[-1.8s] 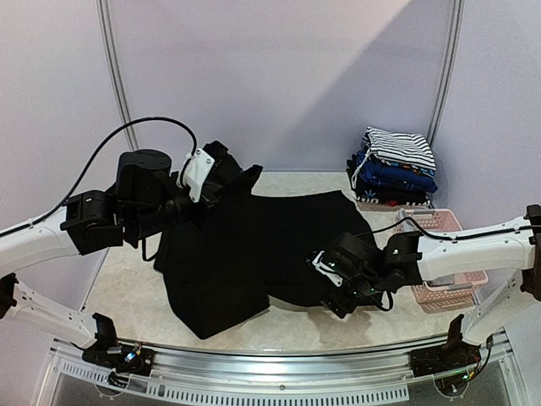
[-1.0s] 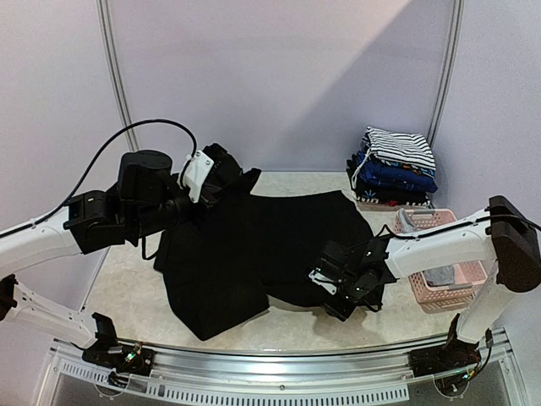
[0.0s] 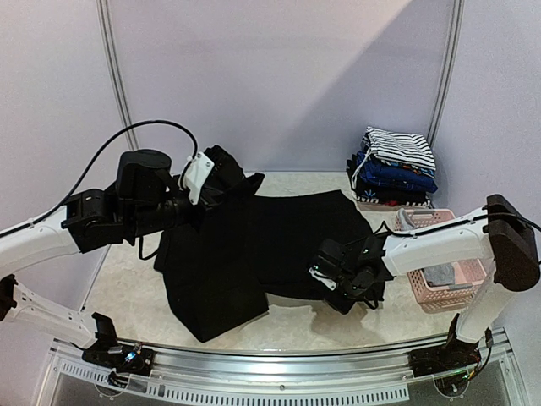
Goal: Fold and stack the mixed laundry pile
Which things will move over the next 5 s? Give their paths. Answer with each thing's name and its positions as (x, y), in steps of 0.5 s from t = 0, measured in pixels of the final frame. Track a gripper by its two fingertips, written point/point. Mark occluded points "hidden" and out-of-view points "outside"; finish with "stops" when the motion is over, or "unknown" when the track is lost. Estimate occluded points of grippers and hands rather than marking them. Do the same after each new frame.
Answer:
black long-sleeved shirt: (256, 246) (252, 239) (249, 232) (245, 226) (246, 223) (249, 223) (253, 223) (256, 225) (258, 227) stops
robot's left gripper: (227, 197)/(227, 197) (219, 164)/(219, 164) (209, 126)/(209, 126) (206, 98)/(206, 98) (213, 89)/(213, 89) (214, 91)/(214, 91) (225, 115)/(225, 115) (228, 117)/(228, 117) (230, 127)/(230, 127) (232, 137)/(232, 137) (232, 136)/(232, 136)
robot's right gripper: (337, 298)/(337, 298) (338, 287)/(338, 287) (335, 272)/(335, 271) (334, 253)/(334, 252) (336, 240)/(336, 240) (327, 228)/(328, 228) (328, 235)/(328, 235) (330, 252)/(330, 252) (333, 261)/(334, 260) (336, 257)/(343, 245) (343, 243)/(359, 230)

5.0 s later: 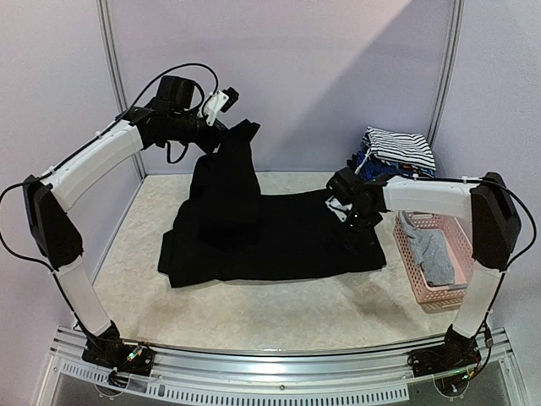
robot's left gripper: (231, 136)/(231, 136) (246, 130)/(246, 130) (261, 152)/(261, 152) (261, 157)/(261, 157) (272, 161)/(272, 161) (301, 189)/(301, 189) (323, 220)/(331, 222) (297, 209)/(315, 216) (213, 249)/(232, 252) (172, 272)/(190, 267) (160, 290)/(174, 280)
robot's right gripper: (342, 242)/(357, 229) (345, 241)/(362, 233) (361, 257)/(377, 254) (370, 255)/(384, 252) (359, 217)/(378, 216) (352, 215)/(369, 218) (360, 223)/(377, 226) (357, 227)/(375, 231) (338, 249)/(353, 252) (347, 248)/(362, 251) (351, 253)/(366, 256)

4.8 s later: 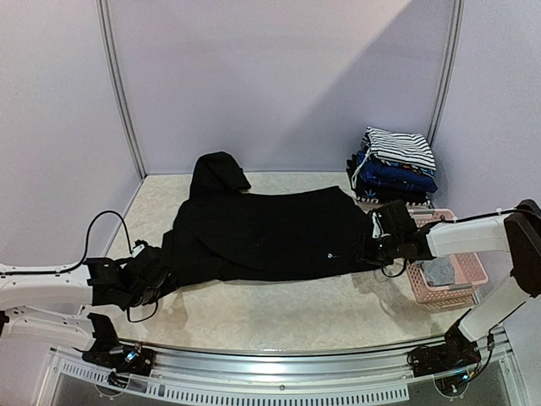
robot's left gripper: (161, 285)/(178, 275) (164, 290)/(177, 280) (177, 279)/(177, 279) (160, 273)/(160, 273) (150, 279)/(163, 271) (156, 256)/(176, 250) (168, 251)/(188, 247) stops
robot's right gripper: (349, 251)/(365, 255) (351, 255)/(367, 258) (353, 255)/(368, 258) (352, 252)/(367, 256) (351, 254)/(365, 257) (332, 245)/(345, 247) (319, 260)/(331, 262) (319, 263)/(332, 265) (318, 263)/(329, 264) (320, 264)/(321, 264) (329, 257)/(330, 257)

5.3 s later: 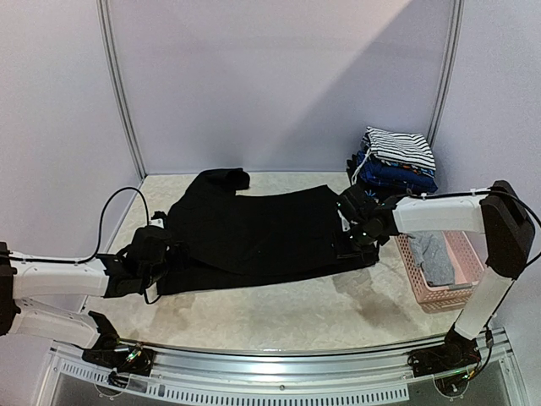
black long-sleeved shirt: (256, 236) (256, 236) (258, 237) (258, 237) (258, 237) (259, 246) (260, 259) stops
robot's left gripper: (169, 250)/(188, 248) (168, 250)/(188, 248) (179, 245)/(199, 244) (219, 232)/(236, 233) (235, 239)/(251, 240) (235, 252)/(251, 255) (221, 271)/(238, 276) (183, 221)/(210, 223) (171, 208)/(189, 205) (184, 201)/(197, 198) (193, 202)/(200, 200)
robot's right gripper: (340, 251)/(340, 251) (349, 253)/(349, 252) (349, 254)/(361, 251) (324, 235)/(336, 234) (318, 248)/(327, 247) (321, 260)/(330, 259) (329, 283)/(342, 280) (331, 233)/(348, 230) (331, 236)/(348, 233) (329, 233)/(345, 230) (338, 225)/(354, 223)

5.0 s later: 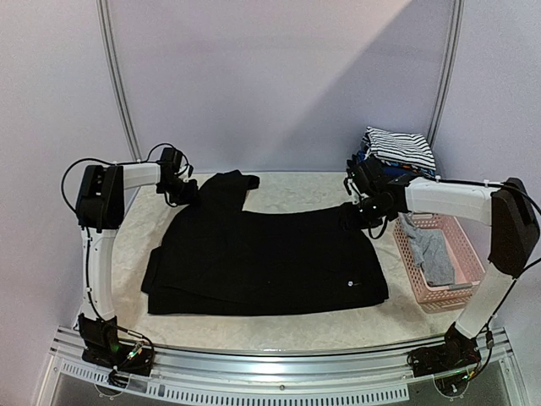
black long-sleeved shirt: (260, 259) (260, 259) (260, 259) (260, 259) (260, 259) (260, 259) (260, 257) (260, 256) (262, 256) (263, 262) (265, 269)
robot's left gripper: (195, 201)/(200, 200) (200, 203)/(200, 203) (200, 204)/(200, 204) (200, 204)/(200, 204) (200, 204)/(200, 204) (201, 203)/(201, 203) (200, 189)/(200, 189) (196, 189)/(196, 189) (193, 193)/(193, 193) (187, 202)/(187, 202) (186, 224)/(186, 224)
robot's right gripper: (339, 224)/(355, 222) (335, 199)/(350, 200) (332, 207)/(346, 207) (334, 207)/(347, 207) (338, 206)/(341, 206) (338, 206)/(338, 206) (338, 199)/(339, 199) (343, 201)/(343, 201) (349, 204)/(350, 204) (354, 219)/(354, 219) (364, 231)/(365, 231)

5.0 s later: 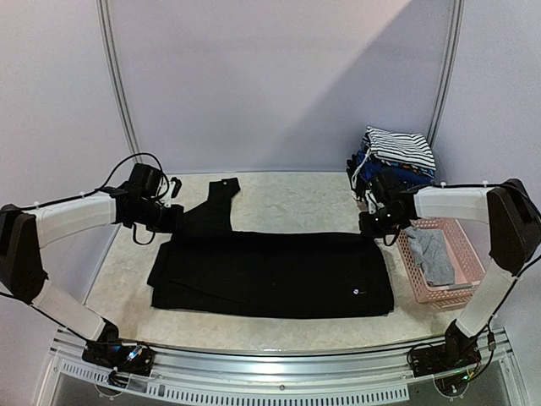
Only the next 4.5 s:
robot's left gripper: (186, 225)/(186, 225) (190, 244)/(190, 244) (182, 245)/(199, 246) (182, 207)/(203, 206) (190, 198)/(209, 195) (201, 204)/(217, 202) (215, 210)/(215, 210) (240, 200)/(240, 200) (271, 244)/(283, 255) (249, 219)/(266, 225)
robot's right gripper: (364, 232)/(365, 232) (367, 246)/(367, 246) (362, 244)/(373, 244) (346, 228)/(357, 229) (354, 258)/(363, 259) (357, 260)/(366, 260) (360, 247)/(370, 249) (366, 238)/(376, 239) stops

